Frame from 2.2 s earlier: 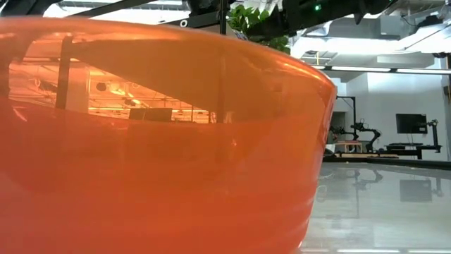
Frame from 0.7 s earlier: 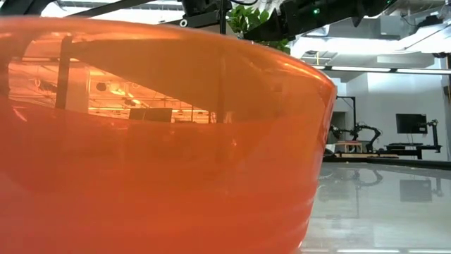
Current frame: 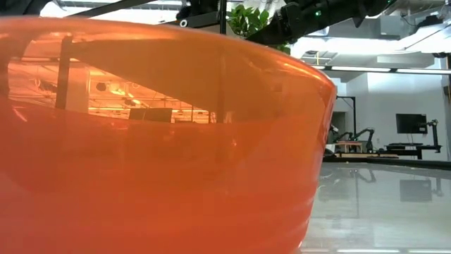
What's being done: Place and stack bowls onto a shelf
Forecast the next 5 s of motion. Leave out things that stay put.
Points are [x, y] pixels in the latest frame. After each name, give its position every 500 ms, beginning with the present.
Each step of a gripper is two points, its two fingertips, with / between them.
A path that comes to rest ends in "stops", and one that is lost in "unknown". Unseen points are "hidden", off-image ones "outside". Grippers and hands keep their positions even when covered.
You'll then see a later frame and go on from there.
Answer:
robot's left gripper: [221, 29]/[221, 29] [234, 31]/[234, 31] [228, 38]/[228, 38] [228, 45]/[228, 45] [219, 30]/[219, 30] outside outside outside outside outside outside
robot's right gripper: [248, 42]/[248, 42] [248, 43]/[248, 43] [248, 43]/[248, 43] [248, 43]/[248, 43] [250, 28]/[250, 28] [280, 61]/[279, 63] [329, 42]/[317, 47] [321, 52]/[291, 66] [320, 121]/[290, 123] [346, 119]/[324, 121] [309, 114]/[309, 115]

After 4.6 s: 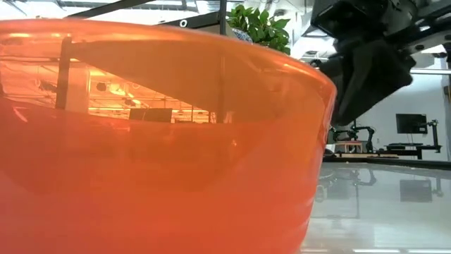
black-framed shelf: [143, 79] [136, 79] [129, 79] [124, 79] [124, 79] [124, 79] [124, 79] [124, 79] [124, 79] [126, 79] [130, 79]
robot's left gripper: outside outside outside outside outside [124, 9]/[134, 4] [140, 85]/[149, 75] [127, 120]/[136, 110] [133, 131]/[141, 120] [129, 137]/[137, 127] [126, 151]/[134, 142]
robot's right gripper: [341, 121]/[337, 122] [261, 133]/[261, 133] [275, 84]/[275, 84] [313, 137]/[313, 137] [281, 124]/[281, 124] [356, 112]/[355, 112] [362, 106]/[362, 106] [367, 108]/[366, 108] [371, 113]/[370, 113] [371, 119]/[370, 119] [367, 122]/[366, 122]

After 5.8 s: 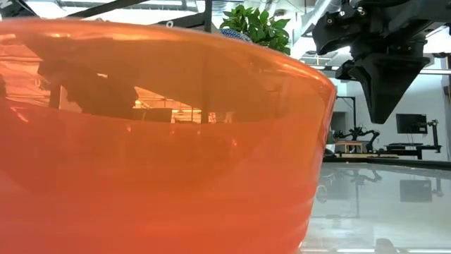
green translucent bowl: hidden [155, 129] [149, 99] [147, 46] [150, 1] hidden [175, 12] [170, 20] [175, 23] stops
robot's left gripper: [140, 146]/[147, 136] [142, 153]/[144, 149] [152, 124]/[152, 124] [142, 58]/[142, 58] outside [177, 5]/[177, 5] [177, 41]/[177, 41] [176, 51]/[177, 50] [171, 23]/[175, 8] outside outside
robot's right gripper: [379, 122]/[377, 122] [377, 121]/[377, 122] [354, 119]/[353, 119] [343, 116]/[341, 116] [351, 120]/[350, 120] [350, 120]/[349, 119] [350, 119]/[349, 119] [350, 119]/[348, 119] [348, 119]/[346, 119] [345, 118]/[343, 118] [353, 117]/[351, 117]

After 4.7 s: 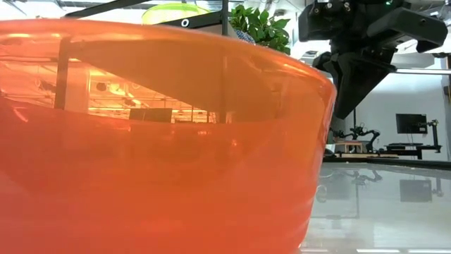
purple translucent bowl: hidden hidden hidden hidden hidden [7, 18] hidden [181, 2] [176, 9] [178, 14] [172, 19]
robot's left gripper: outside outside outside outside outside outside outside [170, 9]/[170, 9] [167, 26]/[167, 26] [173, 30]/[174, 29] [173, 25]/[181, 12]
robot's right gripper: [340, 117]/[339, 116] [365, 114]/[363, 114] [402, 113]/[399, 113] [408, 115]/[405, 115] [403, 116]/[400, 116] [397, 116]/[395, 116] [380, 115]/[378, 115] [374, 115]/[372, 115] [369, 116]/[368, 115] stops

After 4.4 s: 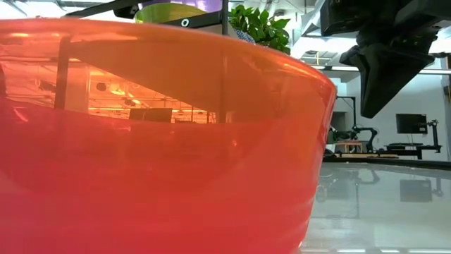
purple translucent bowl: [180, 13] [173, 18] stops
robot's left gripper: [171, 30]/[171, 30] [171, 31]/[178, 20] outside outside outside outside outside [145, 69]/[153, 63] [160, 115]/[171, 103] [160, 131]/[172, 121] [170, 131]/[181, 121]
robot's right gripper: [367, 116]/[366, 116] [366, 116]/[364, 116] outside outside [287, 94]/[287, 94] [309, 70]/[309, 70] [315, 121]/[315, 121] [327, 127]/[327, 128] [332, 133]/[332, 133] [336, 140]/[337, 140] [290, 130]/[290, 131]

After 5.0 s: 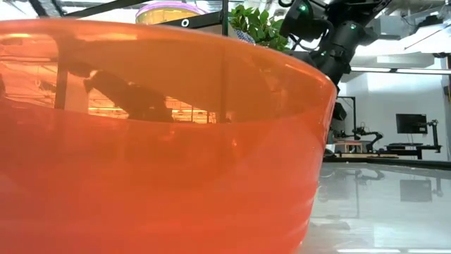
yellow translucent bowl: hidden hidden hidden hidden [183, 130] hidden hidden hidden [180, 4] [179, 7] [178, 10]
robot's left gripper: [170, 131]/[181, 121] [188, 145]/[198, 133] [184, 152]/[192, 145] [186, 150]/[187, 150] [158, 131]/[158, 131] [140, 62]/[140, 62] outside outside [176, 14]/[176, 14] [175, 36]/[175, 36] [175, 40]/[175, 40]
robot's right gripper: [290, 130]/[290, 131] [292, 131]/[292, 131] [291, 131]/[291, 132] [291, 130]/[291, 130] [280, 111]/[280, 112] [276, 85]/[276, 86] [278, 83]/[278, 84] [300, 99]/[300, 99] [307, 96]/[307, 97] stops

